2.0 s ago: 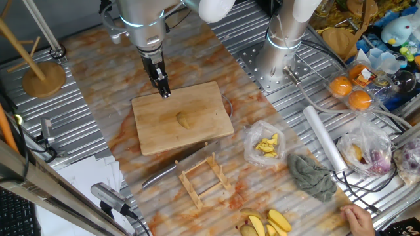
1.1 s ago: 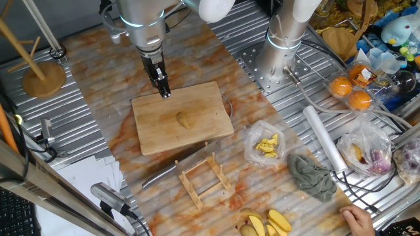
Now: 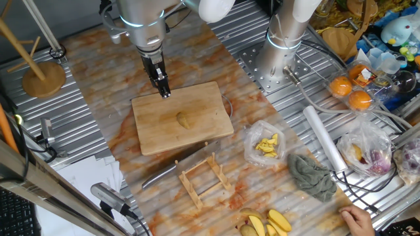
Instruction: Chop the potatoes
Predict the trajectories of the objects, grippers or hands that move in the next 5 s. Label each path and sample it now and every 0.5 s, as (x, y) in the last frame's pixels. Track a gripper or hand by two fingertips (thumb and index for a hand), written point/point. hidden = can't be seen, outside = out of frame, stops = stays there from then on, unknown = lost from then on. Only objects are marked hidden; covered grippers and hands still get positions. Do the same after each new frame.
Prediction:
gripper: (165, 97)/(153, 75) (164, 97)/(154, 78) (162, 92)/(158, 85) (161, 95)/(161, 95) (162, 116)/(162, 116) (165, 123)/(165, 123) (163, 127)/(163, 127) (163, 127)/(163, 127) (164, 127)/(164, 127) (177, 148)/(174, 144) (187, 163)/(180, 154)

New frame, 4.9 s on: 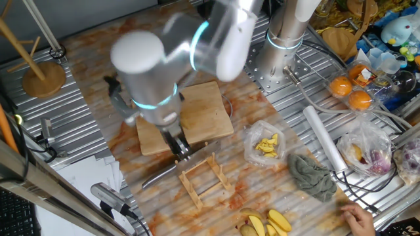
steel kitchen knife: (184, 163) (184, 163) (184, 163) (184, 163) (184, 163) (184, 163) (184, 163) (184, 163) (183, 162) (184, 159) (183, 148)
gripper: (186, 160)/(180, 151) (192, 163)/(185, 154) (194, 167)/(187, 158) (194, 166)/(187, 158) (193, 166)/(187, 158) (193, 166)/(187, 158) (192, 165)/(188, 161) (191, 166)/(188, 162) (190, 164)/(189, 163) (190, 162)/(190, 162) (192, 154)/(192, 154)

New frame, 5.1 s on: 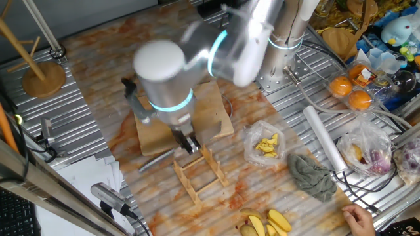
steel kitchen knife: (182, 146) (176, 136) (167, 124) (167, 118) (175, 115) (181, 115) (182, 117) stops
wooden rack: (200, 173) (200, 173) (200, 173) (200, 173) (198, 183) (195, 201) (195, 211) stops
hand on the left: outside outside outside (208, 201)/(193, 200) (200, 212)/(188, 210) outside outside outside outside outside outside
gripper: (190, 149)/(190, 148) (180, 138)/(180, 137) (170, 126)/(170, 126) (173, 119)/(173, 118) (184, 117)/(183, 116) (188, 119)/(188, 118) (188, 120)/(188, 120) stops

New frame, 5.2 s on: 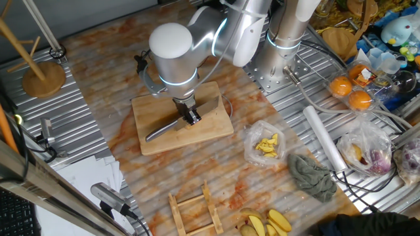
steel kitchen knife: (184, 119) (183, 121) (182, 119) (180, 118) stops
gripper: (190, 122)/(190, 122) (189, 123)/(189, 123) (189, 121)/(189, 121) (184, 121)/(184, 121) stops

